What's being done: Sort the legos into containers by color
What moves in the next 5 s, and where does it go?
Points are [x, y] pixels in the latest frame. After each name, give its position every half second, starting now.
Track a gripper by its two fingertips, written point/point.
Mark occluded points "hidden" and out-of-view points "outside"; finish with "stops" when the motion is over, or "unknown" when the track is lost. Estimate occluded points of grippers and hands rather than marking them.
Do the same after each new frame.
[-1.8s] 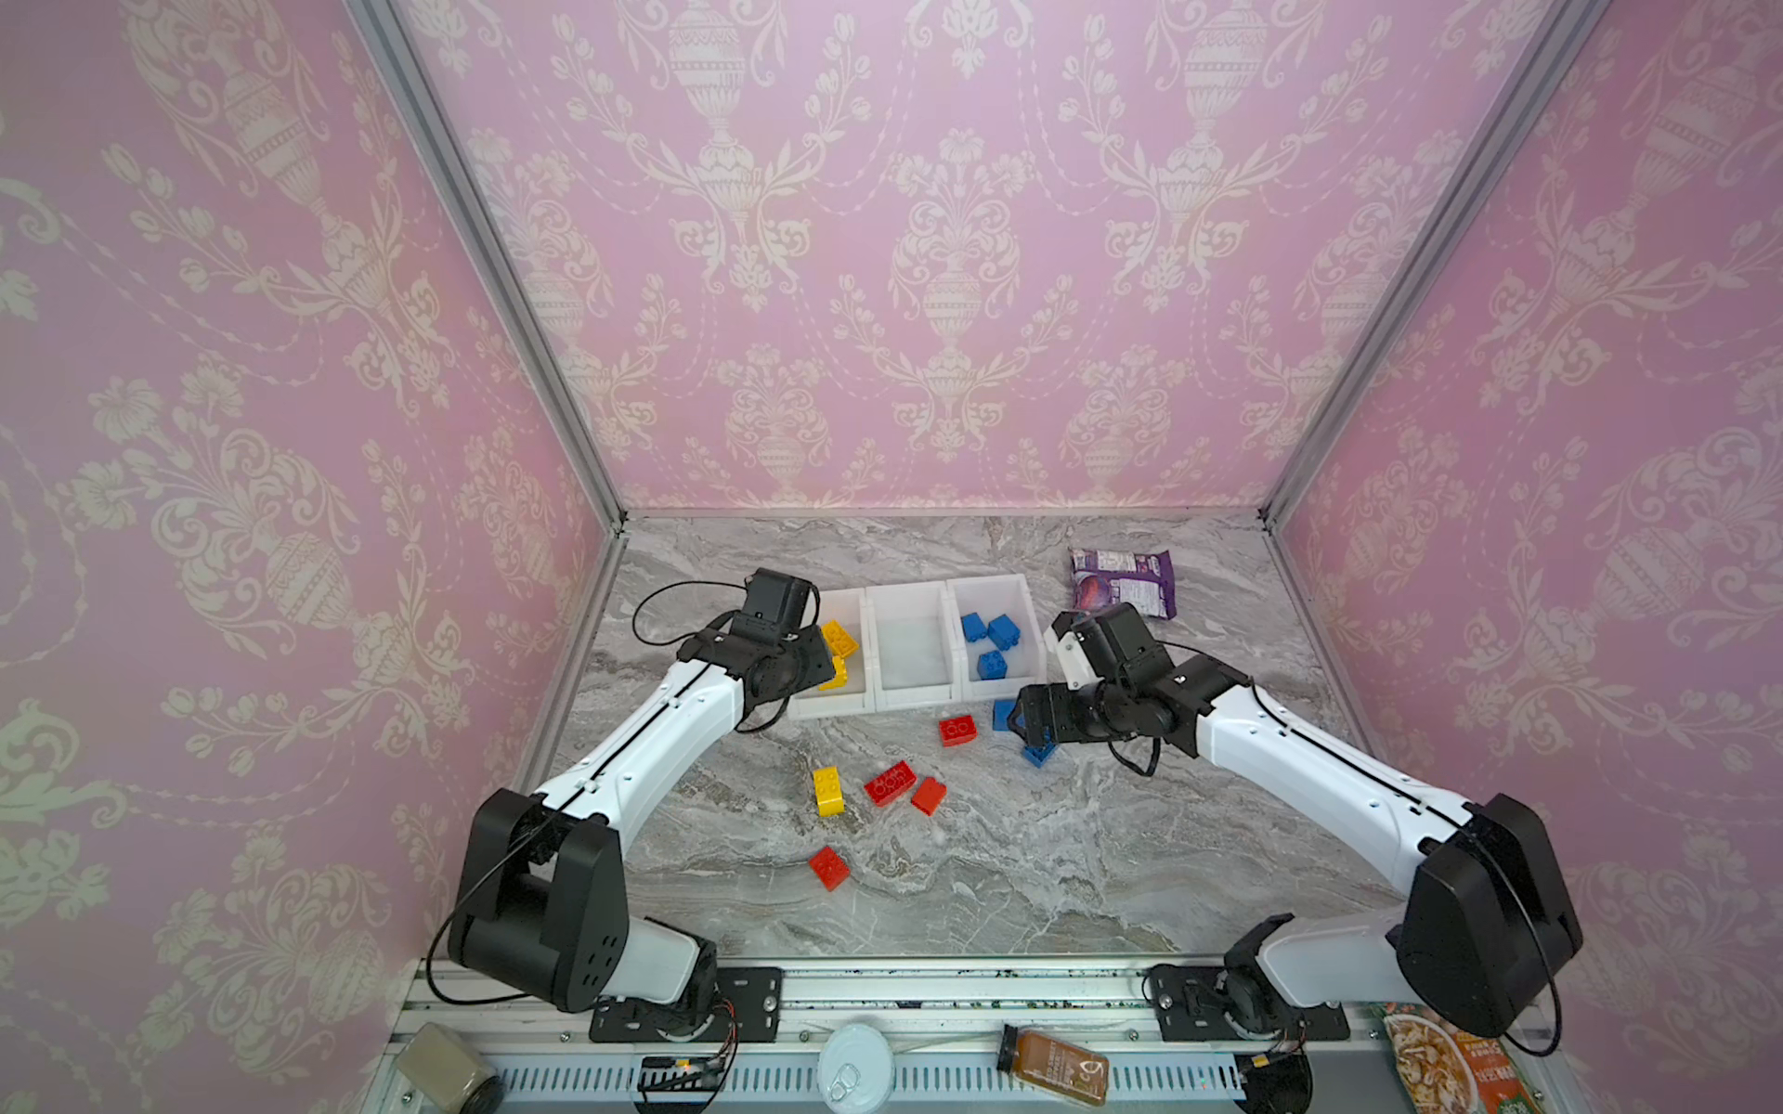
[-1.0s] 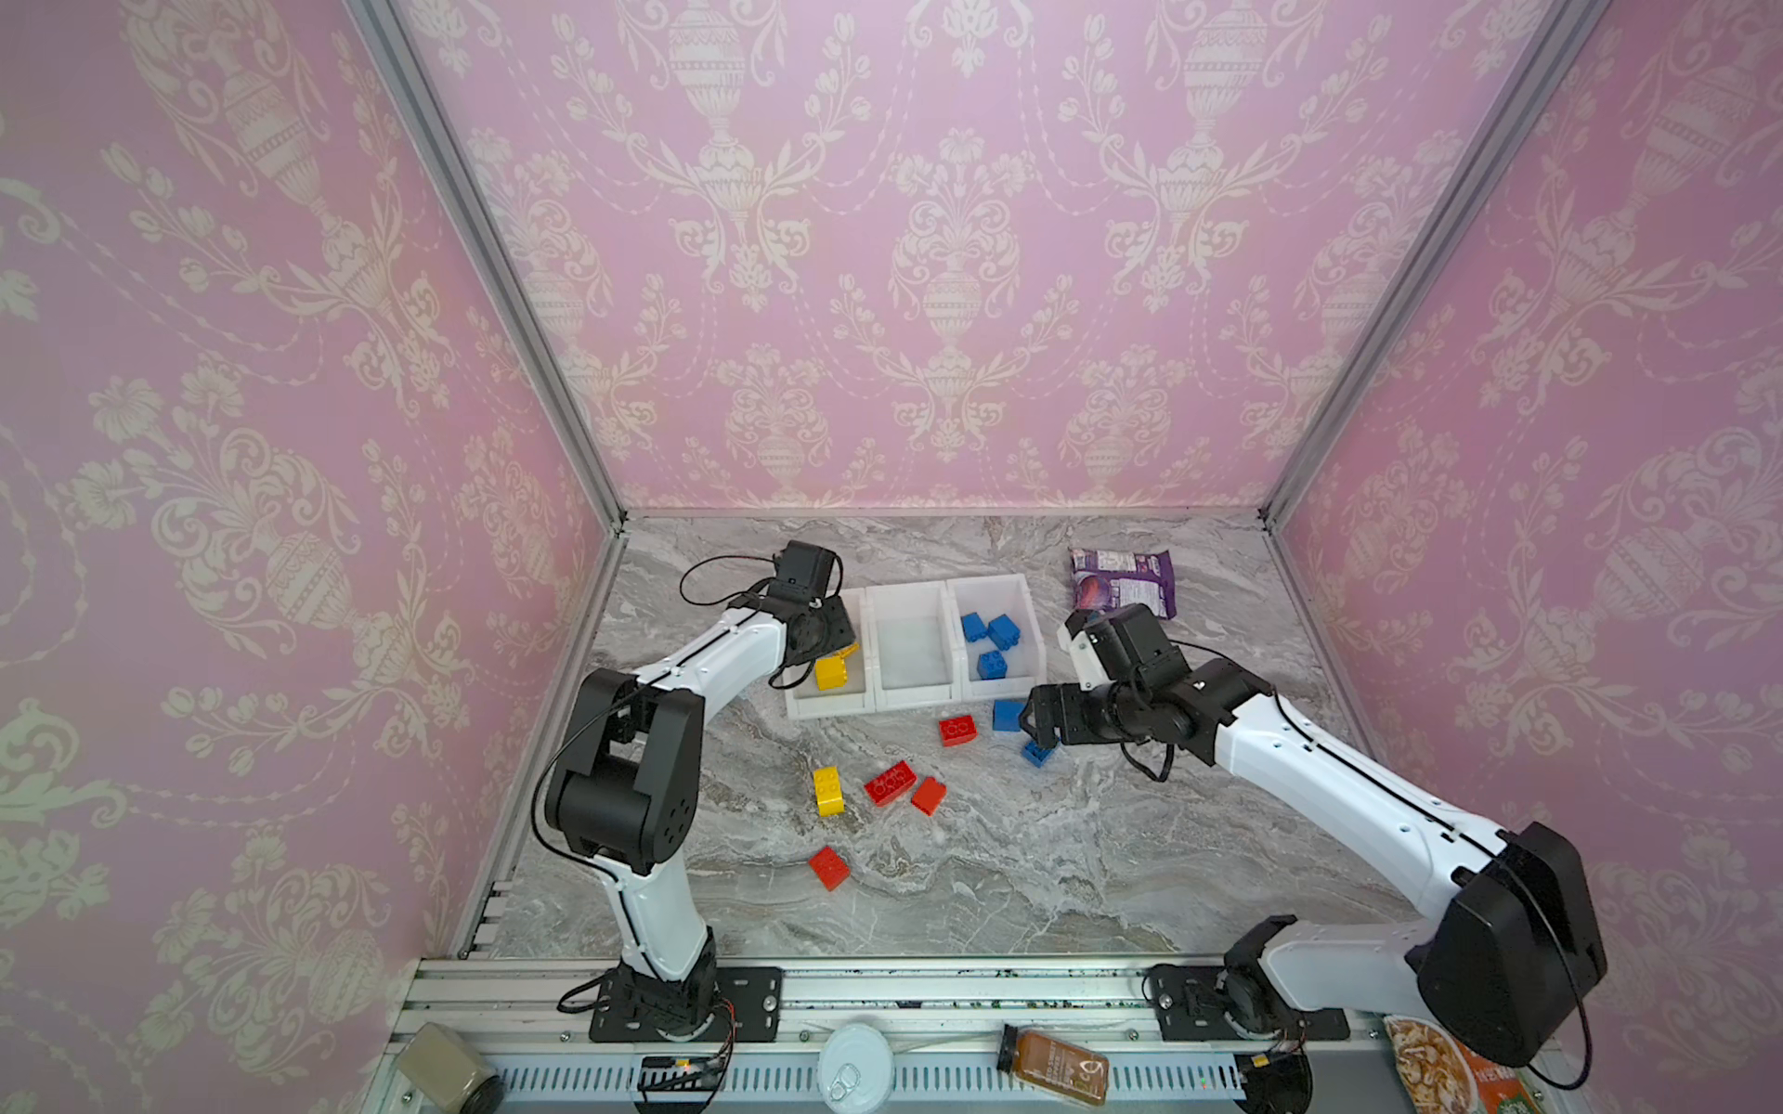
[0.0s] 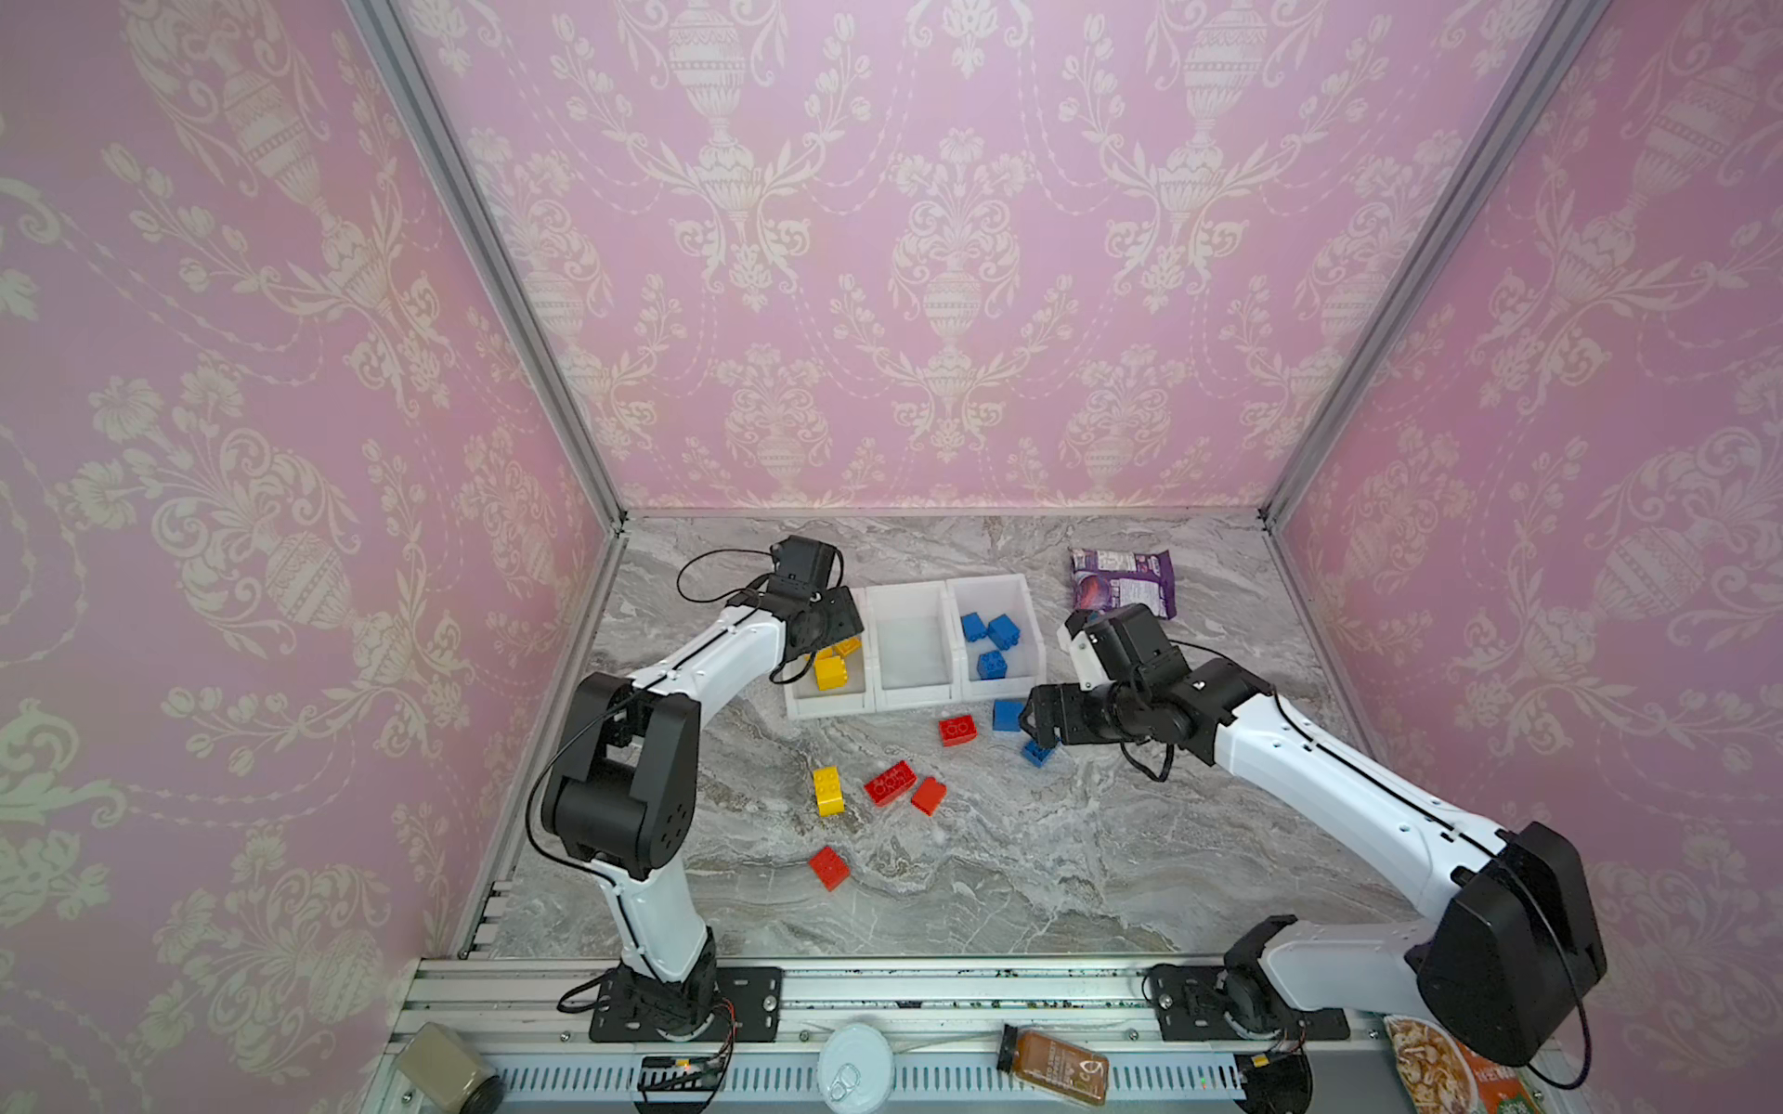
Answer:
blue lego brick: [1039, 749] [1039, 749] [1039, 749] [1039, 750] [1039, 751] [1039, 752] hidden hidden hidden [1011, 663] [1011, 663]
robot's left gripper: [804, 634]/[850, 615] [801, 617]/[855, 594] [786, 636]/[845, 612] [781, 646]/[841, 621] [778, 647]/[838, 621] [776, 651]/[835, 625] [760, 676]/[818, 648] [746, 693]/[804, 663] stops
robot's right gripper: [1021, 721]/[1081, 717] [1017, 725]/[1080, 730] [1019, 729]/[1072, 746] [1021, 728]/[1065, 745] [1024, 740]/[1061, 754] [1031, 743]/[1054, 752] [1035, 726]/[1057, 733] [997, 645]/[1019, 646] [1010, 643]/[1032, 639] [999, 642]/[1037, 634] [971, 658]/[1022, 646]

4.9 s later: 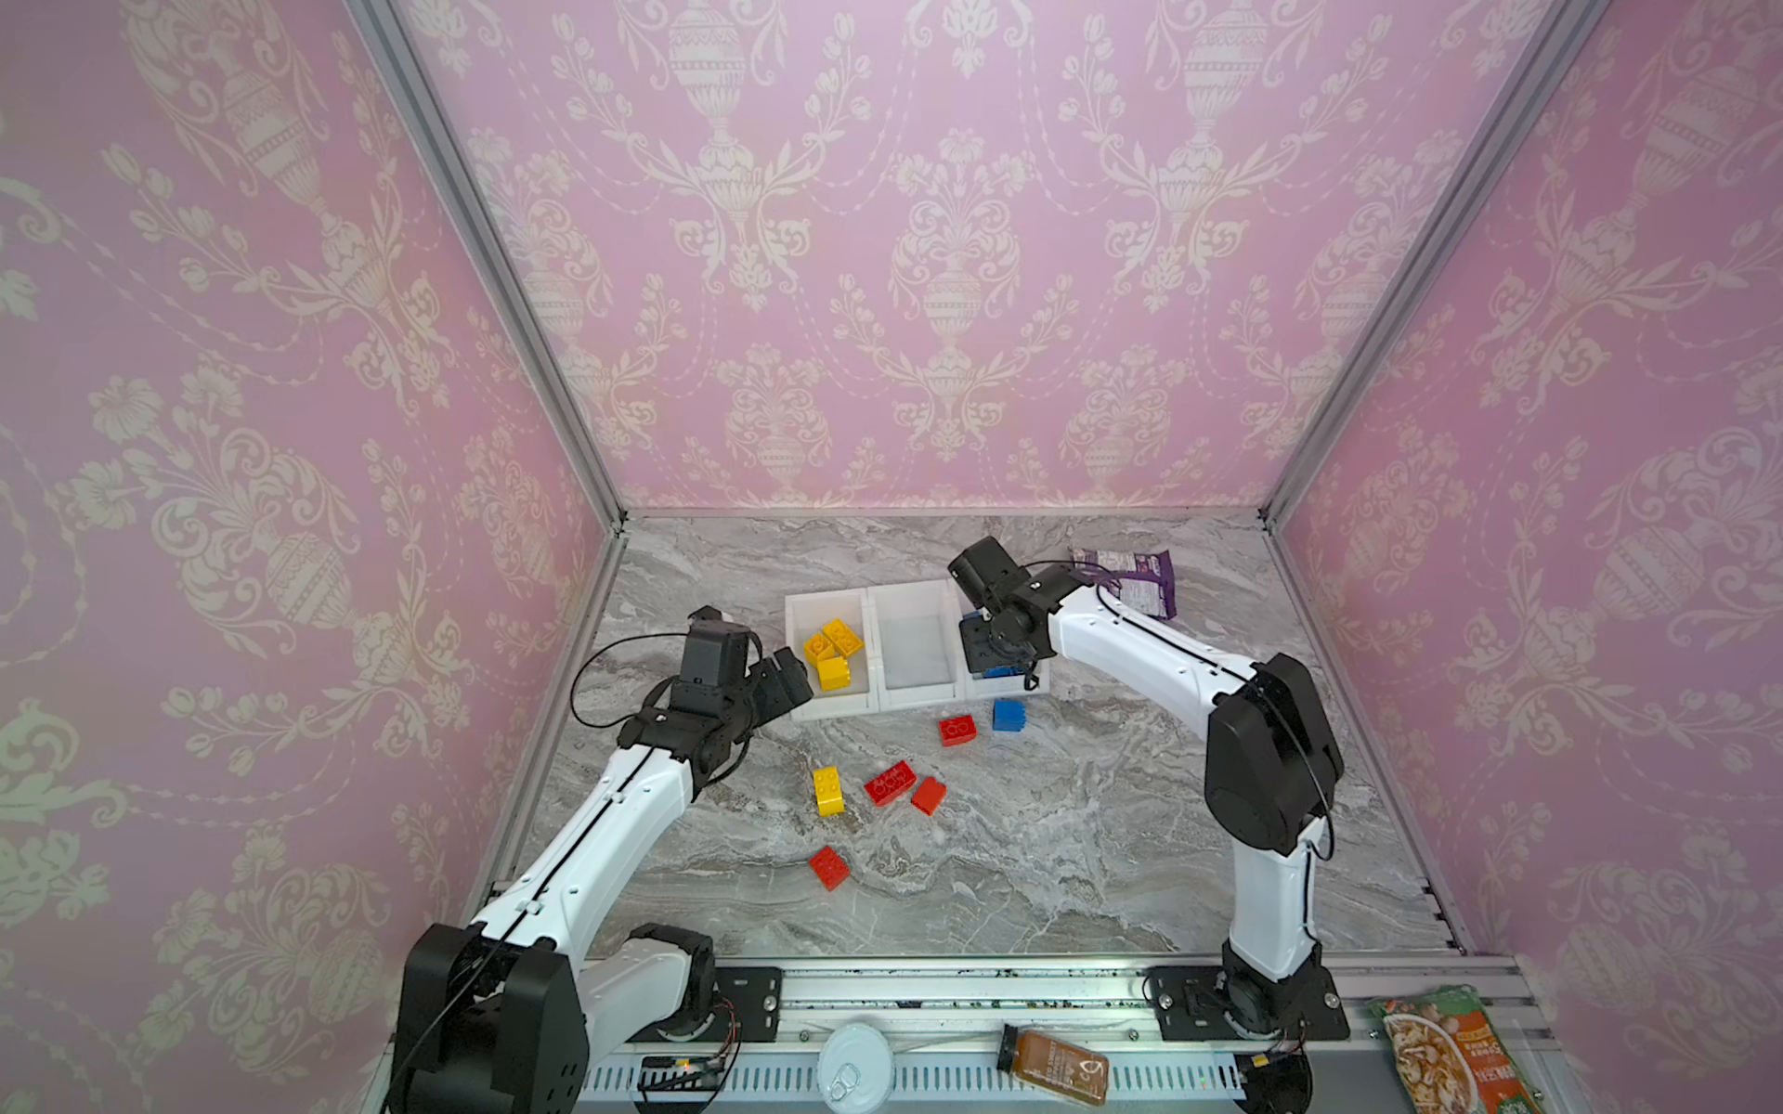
red rectangular lego brick: [958, 730] [958, 730] hidden hidden hidden [956, 732] [956, 732] hidden hidden hidden [922, 654]
robot's right gripper: [978, 651]/[1025, 641] [940, 715]/[995, 698] [931, 743]/[984, 724] [932, 739]/[979, 722] [933, 734]/[976, 719] [933, 735]/[973, 721] [937, 732]/[969, 721] [938, 731]/[969, 721] [930, 696]/[962, 687] [899, 635]/[930, 626] [898, 640]/[935, 628]

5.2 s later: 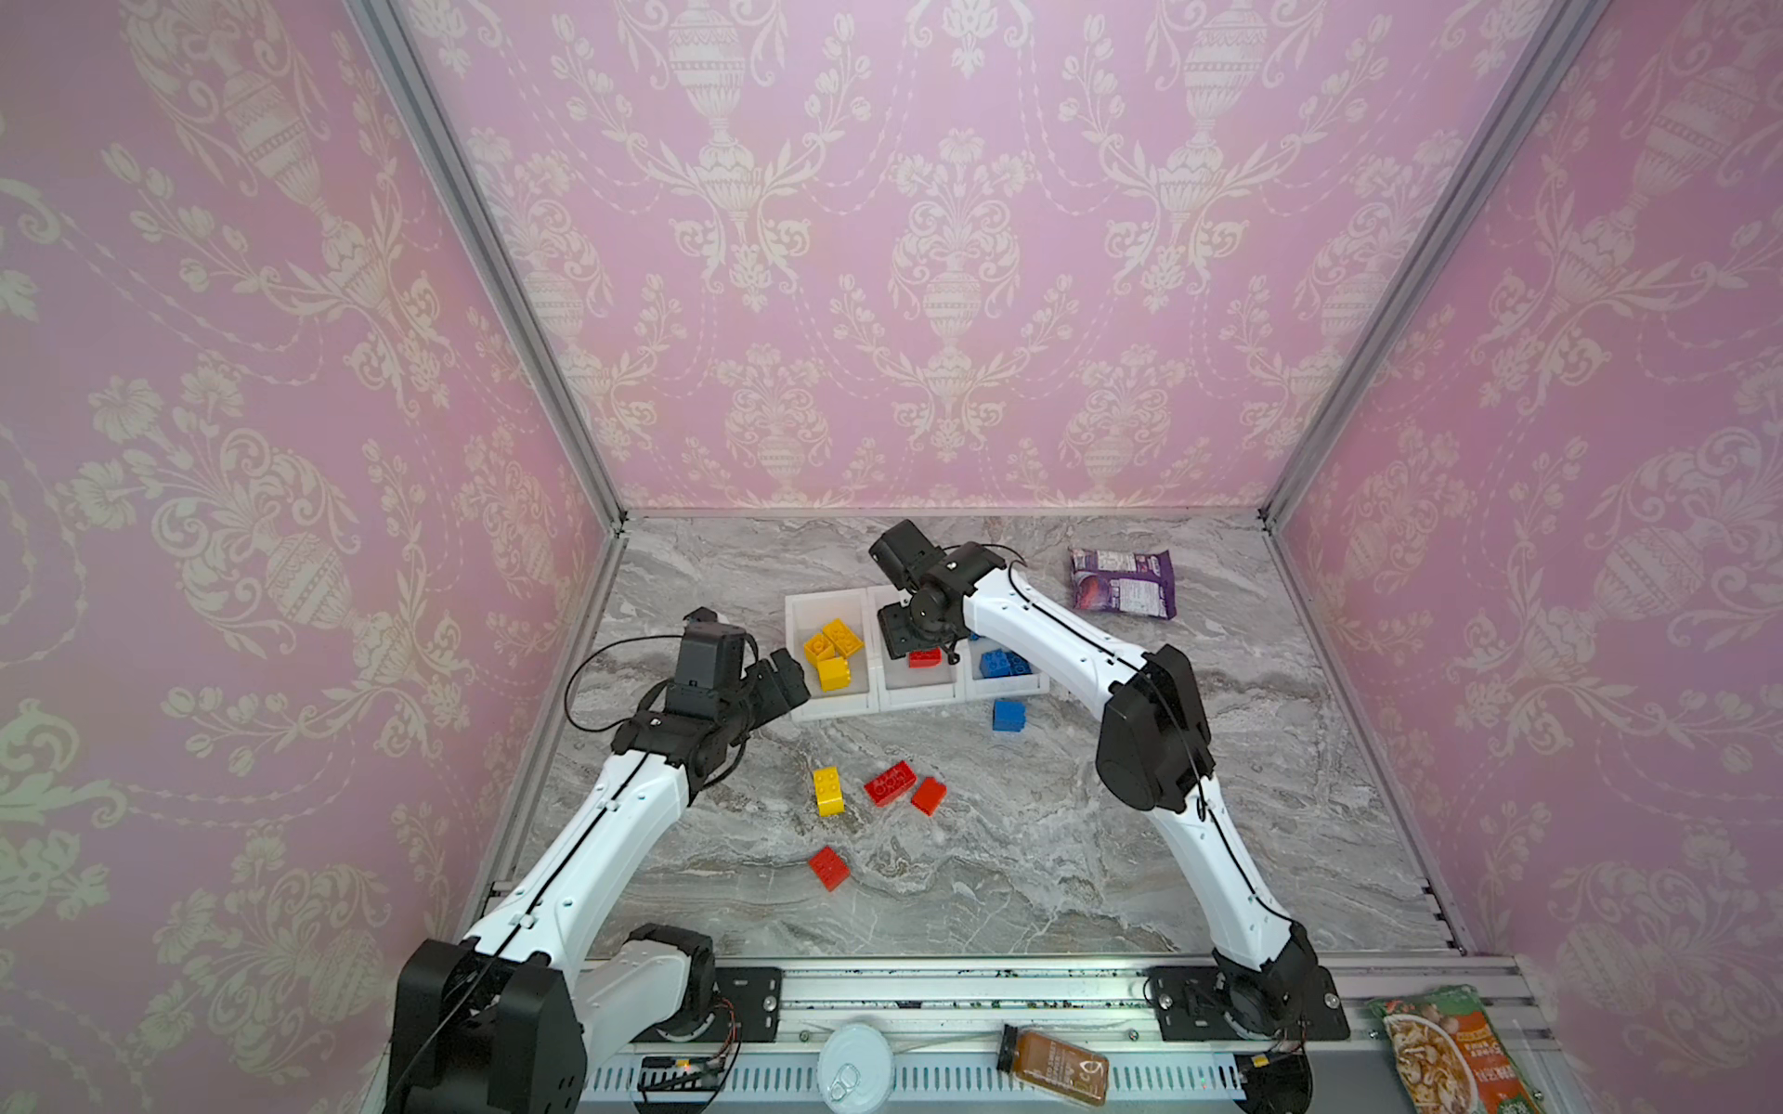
tall yellow lego brick: [827, 791] [827, 791] [827, 791] [827, 791] [827, 791] [827, 791] [827, 791] [825, 791] [825, 780] [831, 706] [828, 643]
robot's left gripper: [740, 702]/[800, 670] [740, 703]/[800, 672] [754, 726]/[815, 697] [785, 789]/[842, 771] [801, 793]/[852, 780] [807, 792]/[849, 782] [812, 793]/[844, 786] [813, 793]/[841, 790] [814, 786]/[839, 783] [824, 704]/[848, 701] [809, 632]/[831, 627]
robot's right gripper: [895, 641]/[937, 628] [894, 646]/[937, 632] [897, 671]/[953, 652] [926, 715]/[985, 697] [947, 748]/[1006, 734] [950, 743]/[1011, 732] stops

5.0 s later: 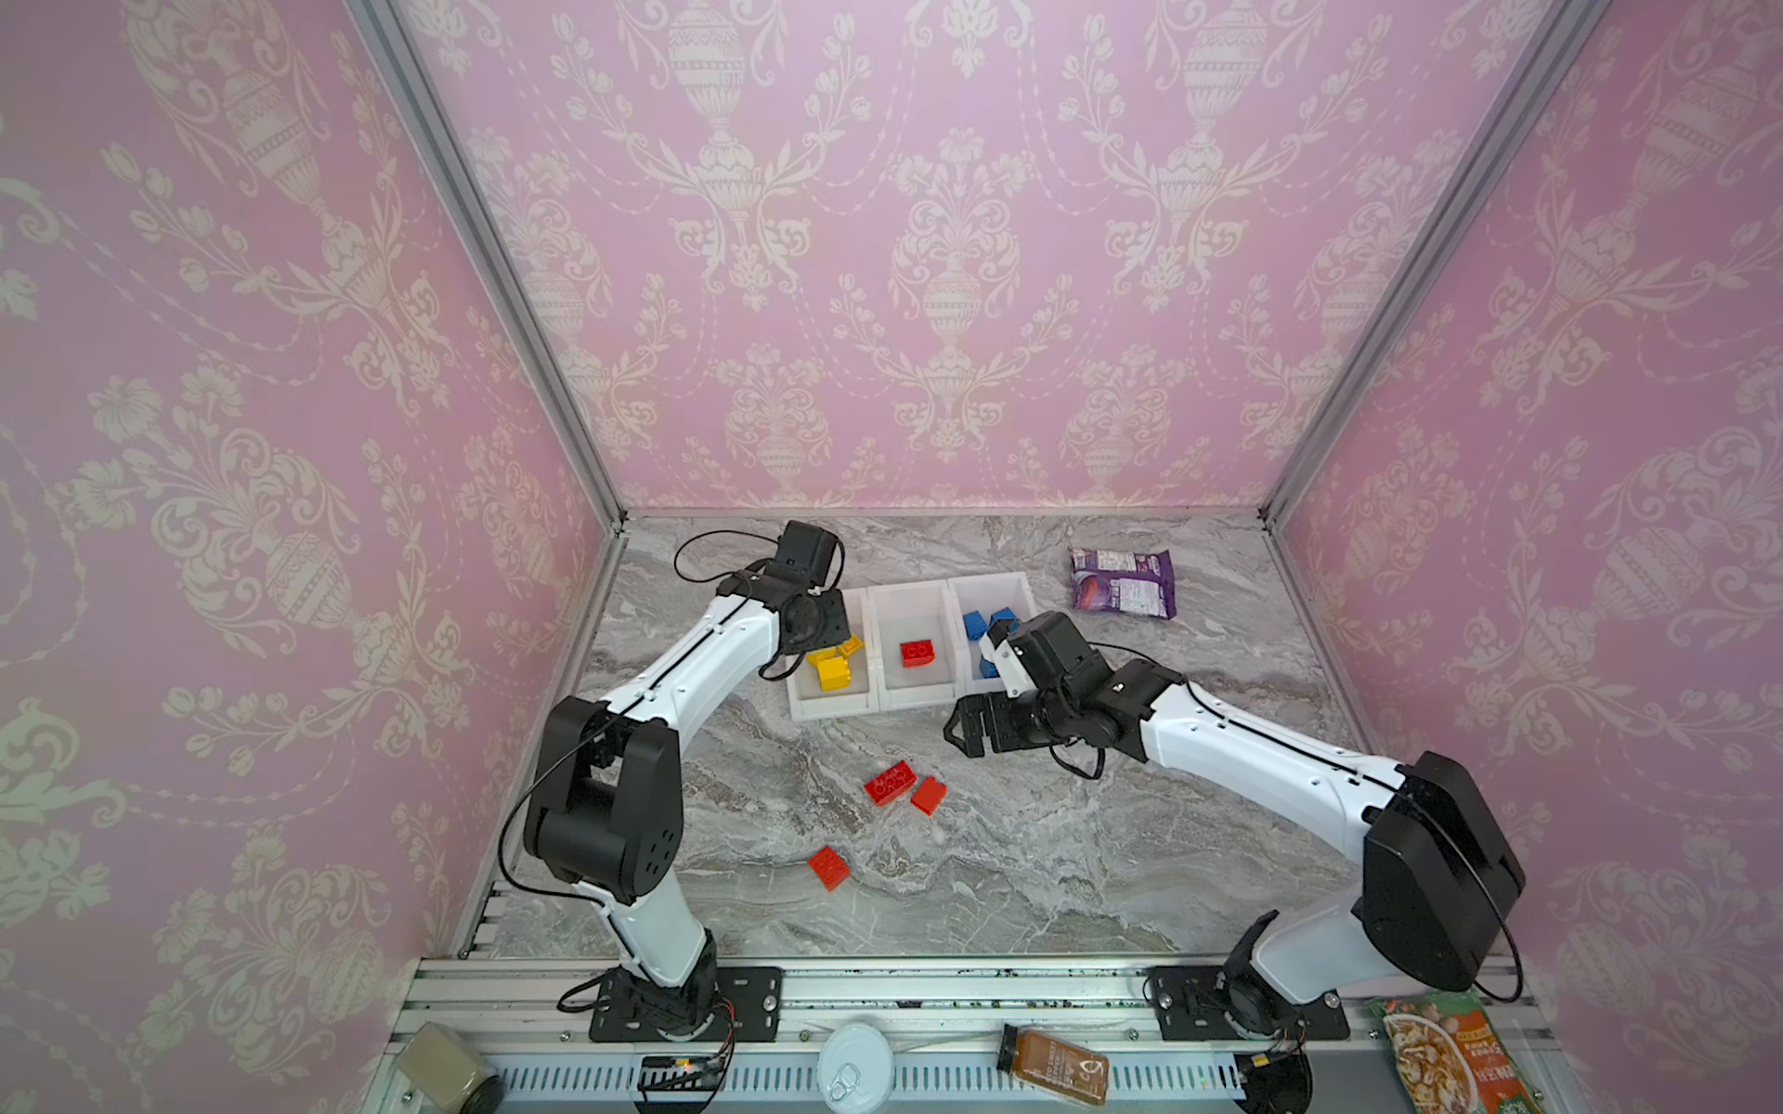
robot's left gripper: [810, 633]/[832, 628] [814, 623]/[845, 617] [811, 620]/[849, 613] [802, 620]/[849, 609] [749, 659]/[802, 635] [744, 673]/[796, 641] [741, 672]/[793, 637] [743, 673]/[795, 638] [744, 673]/[795, 638] [748, 674]/[798, 639] [752, 690]/[801, 654]
robot's right gripper: [946, 734]/[1007, 725] [944, 734]/[1004, 724] [942, 735]/[1003, 725] [927, 767]/[986, 743] [906, 804]/[949, 760] [910, 817]/[947, 769] [913, 812]/[941, 775] [918, 806]/[936, 781] [918, 797]/[937, 773] [917, 725]/[939, 704] [896, 653]/[919, 636]

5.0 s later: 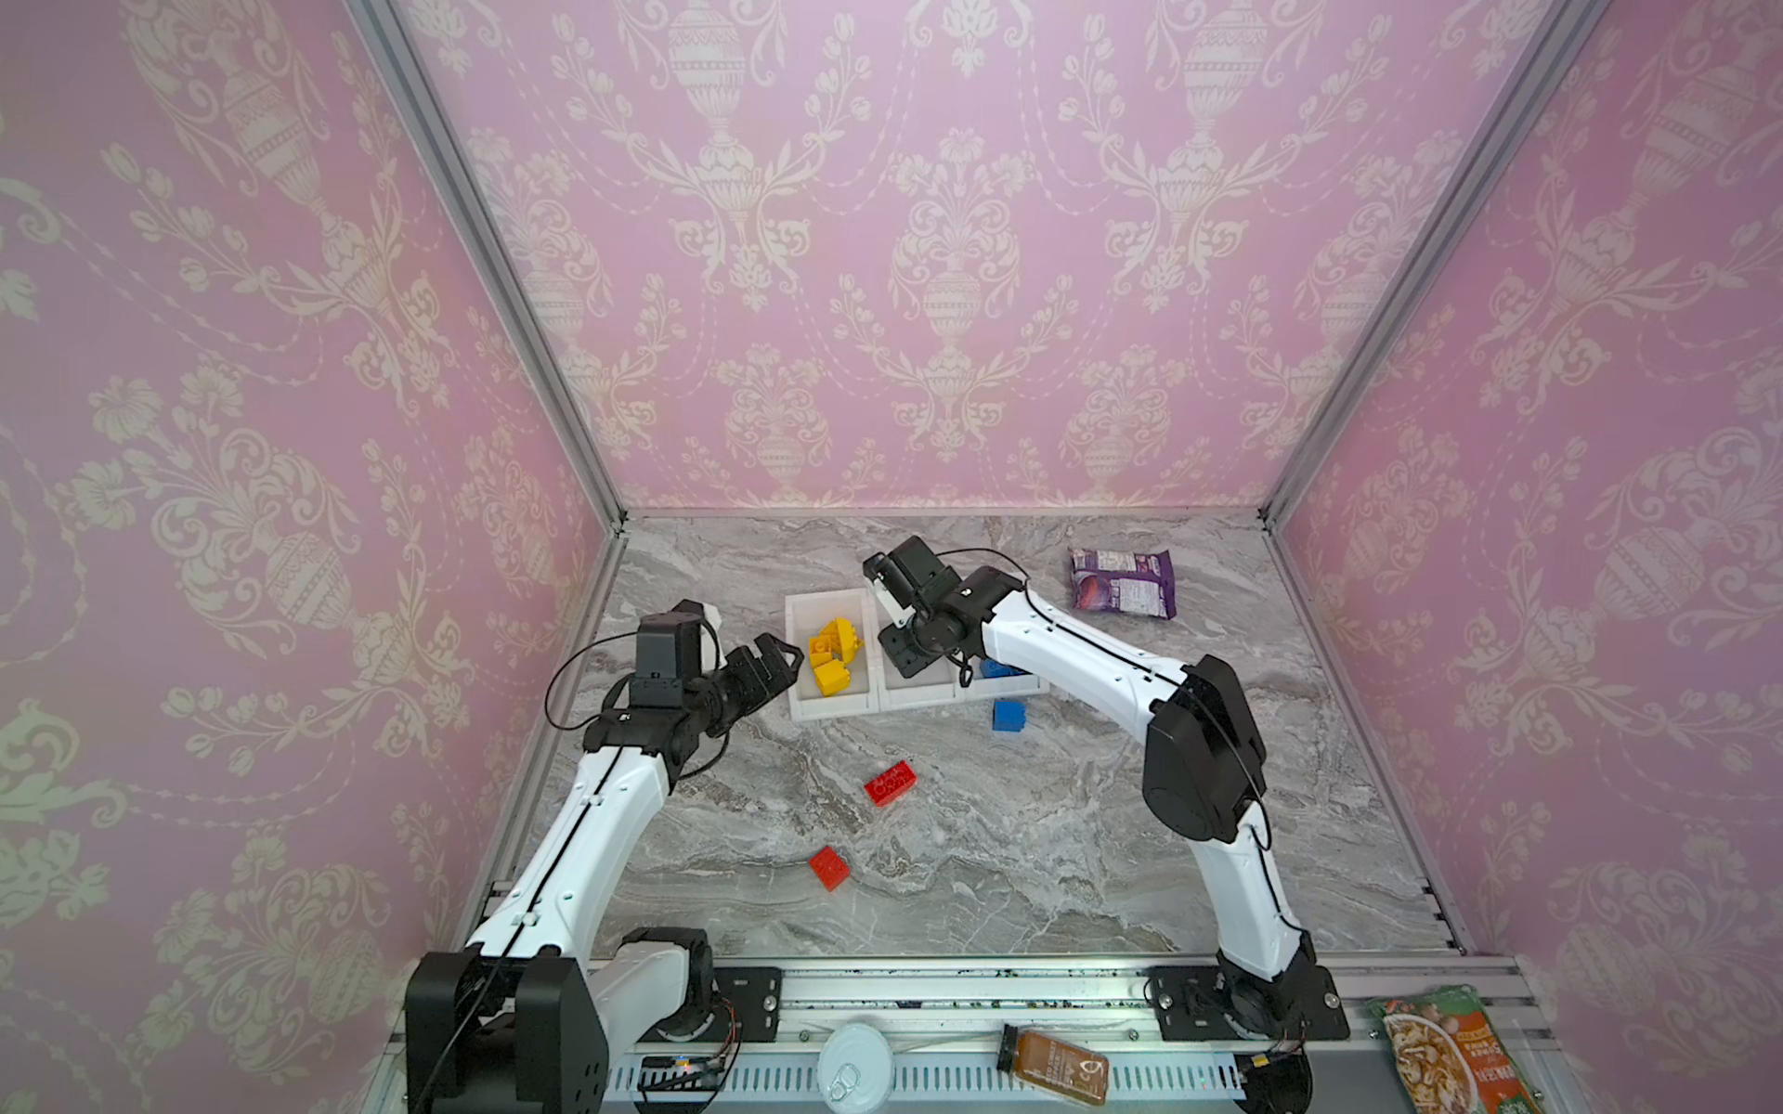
robot's left gripper: [752, 691]/[801, 655] [767, 713]/[817, 679] [768, 716]/[820, 683] [768, 718]/[820, 684] [753, 723]/[806, 687] [736, 723]/[786, 683] stops
robot's right gripper: [895, 651]/[918, 635] [891, 633]/[914, 618] [885, 636]/[922, 613] [888, 668]/[931, 637] [901, 775]/[925, 716] [899, 834]/[891, 761] [889, 822]/[875, 752] [890, 819]/[876, 754] [893, 810]/[883, 750] [894, 804]/[887, 759] [893, 797]/[889, 768]

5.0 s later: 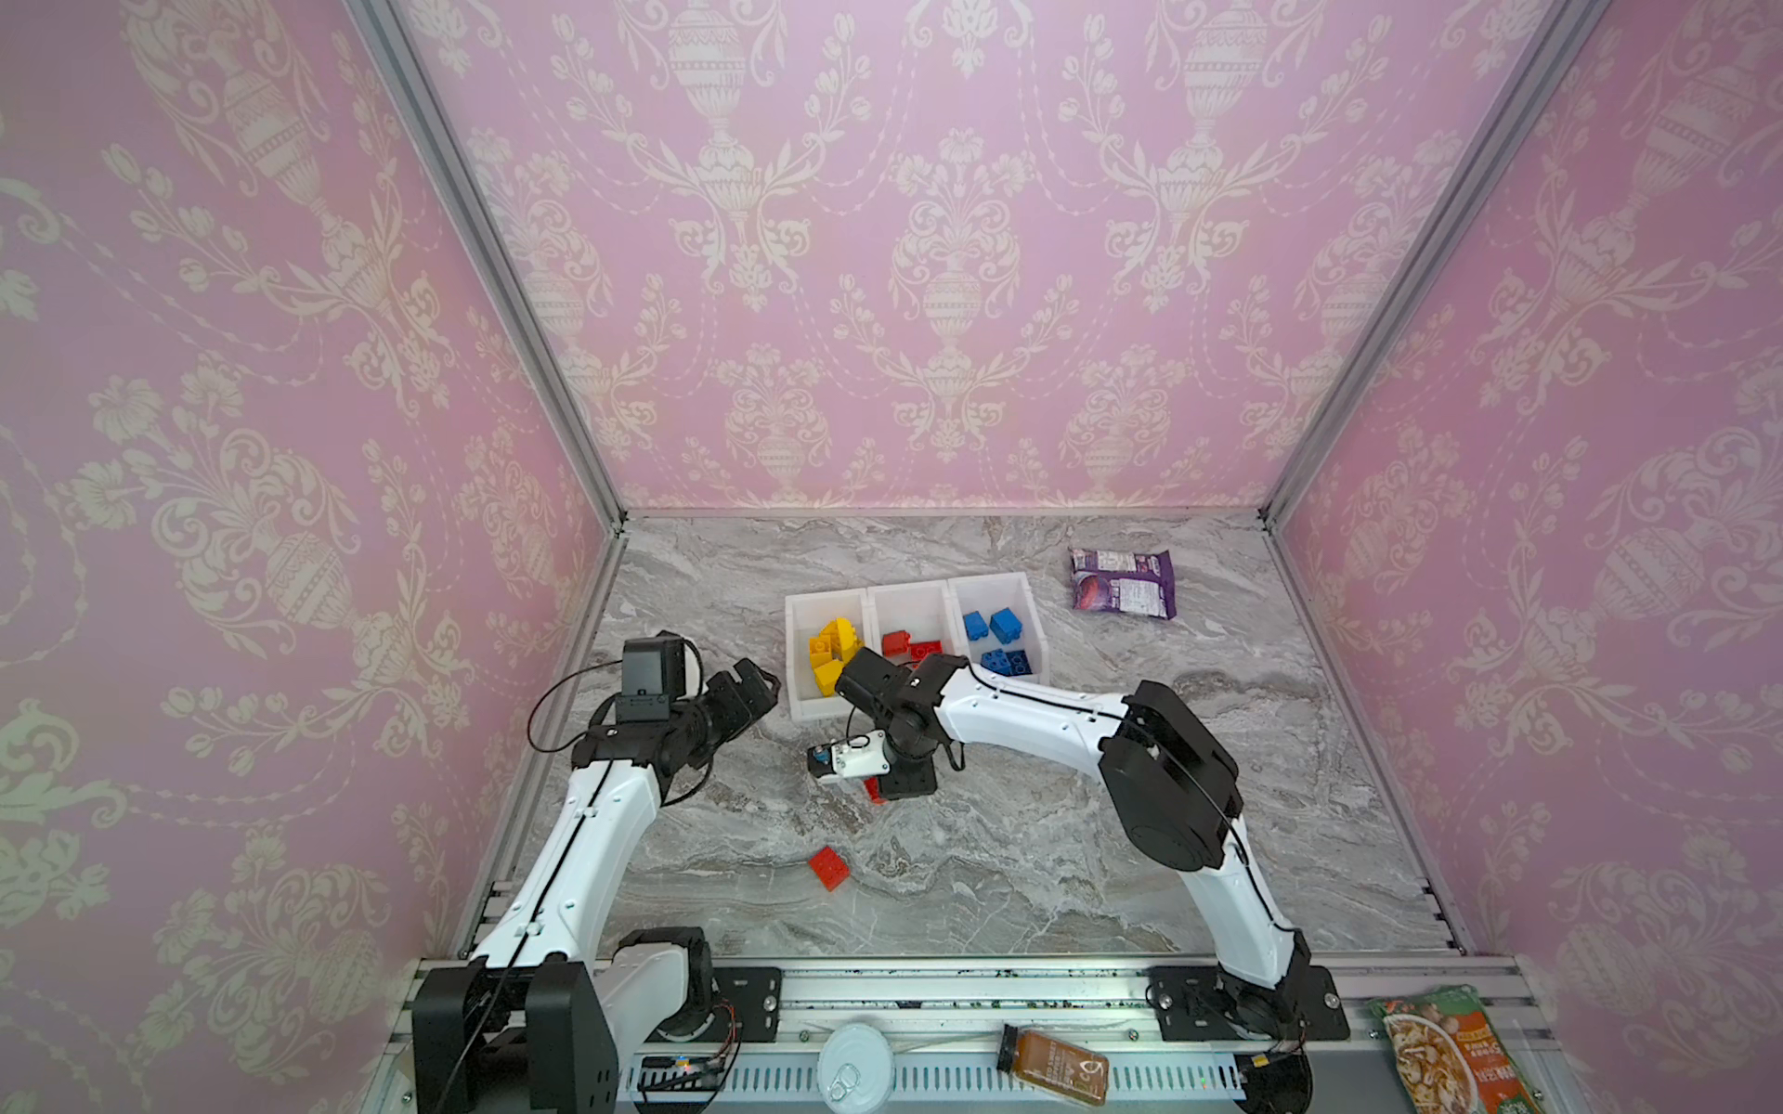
long red lego brick: [889, 783] [889, 783] [897, 760] hidden hidden [917, 632] hidden [919, 629] stops
robot's left gripper: [729, 725]/[777, 683] [729, 725]/[777, 683] [729, 724]/[777, 682] [731, 723]/[778, 682] [730, 723]/[778, 682] [730, 724]/[778, 682] [731, 730]/[780, 689] [763, 789]/[815, 754] [781, 861]/[837, 826] [787, 884]/[845, 846] [802, 881]/[855, 845]
robot's right gripper: [893, 797]/[889, 767] [893, 794]/[890, 771] [902, 766]/[901, 743] [922, 665]/[930, 642] [909, 641]/[920, 618] [904, 641]/[926, 598] [904, 668]/[929, 617] [931, 736]/[967, 677] [965, 790]/[1005, 734] [983, 796]/[1023, 744] [990, 800]/[1031, 757]

